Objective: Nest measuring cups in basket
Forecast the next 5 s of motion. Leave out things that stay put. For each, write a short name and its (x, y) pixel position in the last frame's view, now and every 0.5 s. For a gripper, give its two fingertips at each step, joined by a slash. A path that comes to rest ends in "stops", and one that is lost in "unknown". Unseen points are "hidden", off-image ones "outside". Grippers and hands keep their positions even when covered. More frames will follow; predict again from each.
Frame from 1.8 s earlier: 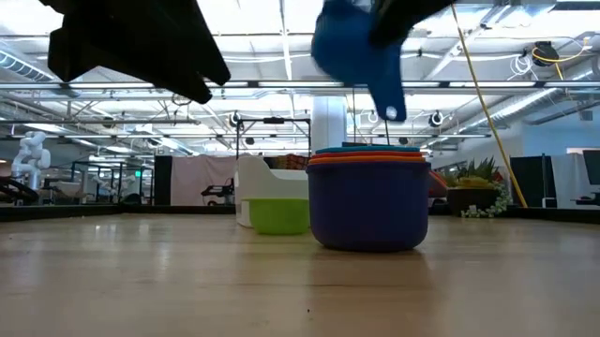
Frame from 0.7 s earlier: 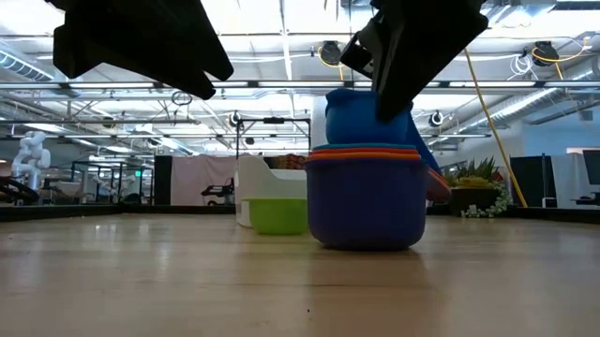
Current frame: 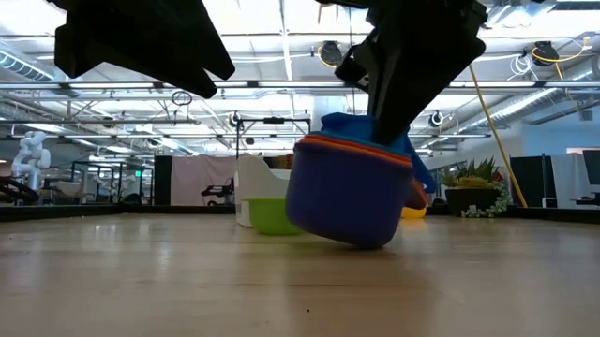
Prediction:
blue measuring cup: (369, 151) (356, 104) (312, 88) (292, 139) (285, 172) (288, 199) (284, 211) (284, 210) (285, 207) (318, 143) (366, 69)
green measuring cup: (281, 216) (281, 216) (281, 216) (281, 216) (281, 216) (283, 215) (282, 216) (282, 215) (284, 212) (317, 149) (366, 76)
purple measuring cup: (351, 196) (356, 206) (357, 207) (357, 207) (357, 207) (357, 207) (357, 207) (367, 207) (380, 207) (387, 207) (389, 207)
orange measuring cup: (353, 188) (358, 197) (359, 198) (359, 198) (359, 198) (359, 198) (359, 198) (369, 198) (381, 198) (388, 198) (390, 198)
red measuring cup: (356, 181) (360, 190) (360, 191) (360, 191) (360, 191) (360, 191) (360, 191) (370, 191) (382, 191) (389, 191) (391, 191)
teal measuring cup: (359, 173) (361, 182) (361, 183) (361, 183) (361, 183) (361, 183) (361, 183) (371, 183) (383, 183) (390, 183) (392, 183)
robot's left gripper: (218, 91)/(234, 74) (218, 91)/(234, 74) (219, 92)/(234, 75) (204, 91)/(218, 75) (189, 80)/(201, 63) (187, 79)/(199, 62) (187, 79)/(199, 61) (187, 79)/(199, 62) (187, 79)/(199, 62) (165, 79)/(176, 60) (172, 72)/(184, 52)
robot's right gripper: (380, 141)/(380, 141) (367, 86)/(367, 86) (309, 63)/(309, 63) (288, 125)/(288, 125) (284, 168)/(284, 168) (290, 184)/(290, 184) (284, 183)/(282, 185) (287, 193)/(285, 195) (283, 206)/(283, 206) (293, 149)/(293, 149) (386, 49)/(386, 50)

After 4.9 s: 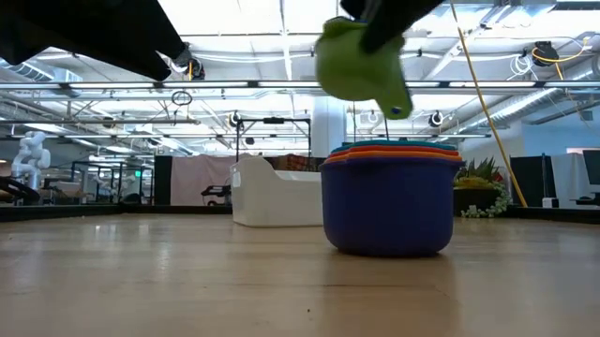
blue measuring cup: (361, 58) (384, 112) (393, 117) (394, 156) (394, 167) stops
green measuring cup: (362, 66) (384, 119) (391, 123) (393, 164) (394, 175) stops
robot's left gripper: (170, 75)/(182, 54) (171, 71)/(183, 50) (172, 70)/(184, 49) (173, 68)/(184, 47) (173, 68)/(184, 47) (174, 66)/(186, 44) (177, 50)/(188, 22) (178, 52)/(190, 24) (181, 53)/(193, 26) (186, 55)/(200, 28) (195, 47)/(209, 18)
robot's right gripper: (366, 46)/(365, 47) (407, 117)/(406, 117) (420, 106)/(406, 110) (428, 115)/(394, 126) (432, 103)/(394, 117) (395, 62)/(385, 61) (396, 150)/(397, 145) (407, 184)/(413, 180) (417, 210)/(420, 207) (474, 225)/(470, 222) (497, 209)/(496, 209)

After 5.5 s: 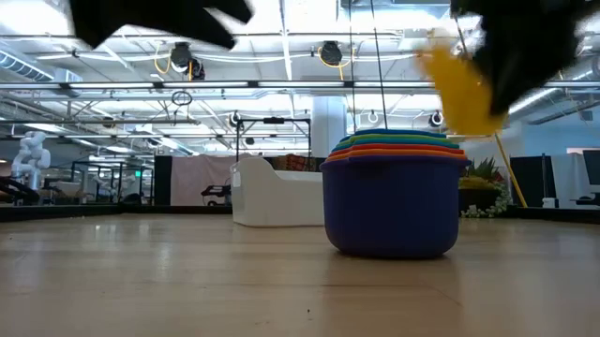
yellow measuring cup: (466, 91) (493, 27) (468, 21) (442, 1) (419, 5) (383, 2) (340, 0) (307, 0) hidden hidden hidden
robot's left gripper: (238, 41)/(252, 17) outside outside outside outside outside outside outside outside outside outside
robot's right gripper: (495, 118)/(495, 118) (536, 2)/(536, 2) (503, 4)/(503, 4) outside outside outside (409, 22)/(384, 41) outside outside outside outside

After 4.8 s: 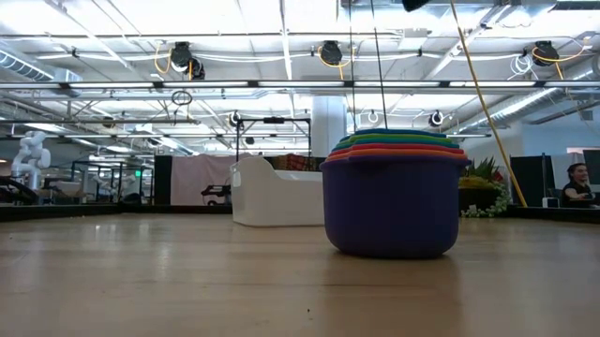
yellow measuring cup: hidden hidden hidden hidden hidden (295, 20) (326, 60) hidden hidden hidden (443, 8)
robot's left gripper: outside outside outside outside outside outside outside (295, 7)/(296, 2) outside outside outside
robot's right gripper: outside outside outside outside outside outside (380, 3)/(380, 3) outside outside outside outside

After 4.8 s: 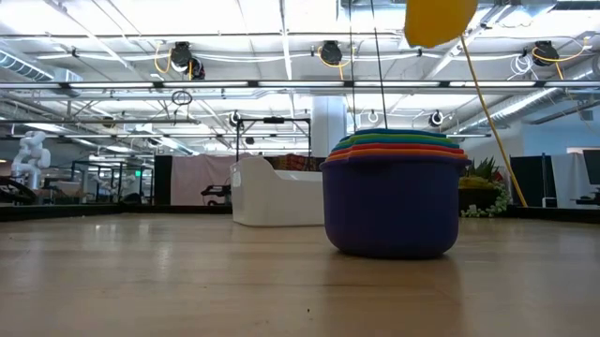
blue measuring cup: (394, 167) (394, 167) (394, 167) (394, 167) (394, 167) (394, 167) (394, 167) (396, 167) (410, 166) stops
green measuring cup: (394, 175) (394, 175) (394, 175) (394, 175) (394, 175) (394, 175) (394, 175) (396, 176) (410, 174) stops
yellow measuring cup: (440, 7) (448, 9) hidden hidden (339, 33) (342, 56) (378, 81) (401, 136) (410, 153) stops
purple measuring cup: (393, 207) (393, 207) (393, 207) (393, 207) (393, 207) (393, 207) (393, 207) (395, 206) (408, 207) stops
orange measuring cup: (394, 198) (394, 198) (394, 198) (394, 198) (394, 198) (394, 198) (394, 198) (396, 198) (409, 198) stops
red measuring cup: (394, 190) (394, 190) (394, 190) (394, 190) (394, 190) (394, 190) (394, 190) (396, 190) (409, 189) stops
teal measuring cup: (394, 183) (394, 183) (394, 183) (394, 183) (394, 183) (394, 183) (394, 183) (396, 182) (410, 182) stops
robot's left gripper: outside outside outside outside (340, 41)/(342, 38) (380, 34)/(382, 31) (405, 80)/(407, 79) (439, 135)/(445, 132) (399, 142)/(438, 124) (413, 70)/(452, 38) outside
robot's right gripper: outside outside outside outside outside (465, 9)/(438, 11) (466, 13)/(440, 16) (468, 18)/(442, 20) (469, 21)/(444, 24) (495, 71)/(464, 70) outside/(524, 61)

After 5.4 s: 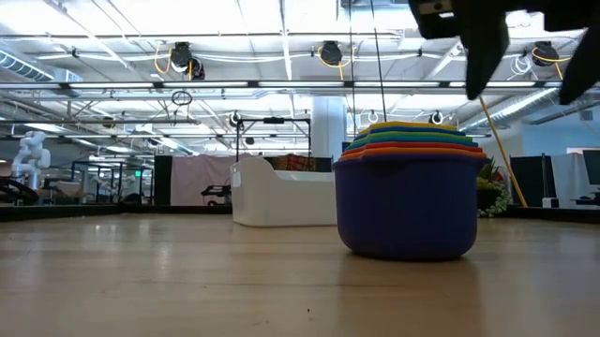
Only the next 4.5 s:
blue measuring cup: (410, 166) (403, 166) (398, 168) (391, 172) (374, 178) (360, 183) (352, 183) (345, 183) (347, 183) (351, 183)
green measuring cup: (410, 174) (403, 175) (398, 176) (391, 179) (374, 183) (359, 187) (352, 187) (345, 187) (346, 187) (350, 186)
yellow measuring cup: (410, 153) (403, 154) (398, 157) (391, 161) (375, 170) (360, 176) (353, 176) (346, 177) (348, 177) (353, 176)
purple measuring cup: (408, 207) (402, 207) (397, 207) (388, 207) (369, 206) (352, 205) (345, 205) (338, 205) (340, 204) (343, 202)
orange measuring cup: (409, 198) (402, 198) (398, 198) (389, 199) (371, 200) (355, 200) (348, 200) (341, 200) (342, 200) (345, 199)
red measuring cup: (409, 189) (402, 190) (398, 190) (390, 192) (372, 195) (357, 197) (350, 197) (343, 197) (344, 196) (347, 195)
teal measuring cup: (410, 182) (403, 182) (398, 183) (390, 186) (373, 189) (358, 192) (351, 192) (344, 192) (345, 191) (348, 190)
robot's right gripper: (549, 90)/(471, 89) (481, 107)/(423, 106) (471, 154)/(416, 151) (437, 158)/(390, 156) (407, 163)/(374, 163) (357, 163)/(342, 161) (360, 159)/(344, 159) (360, 192)/(343, 188) (376, 214)/(362, 209) (400, 216)/(399, 215)

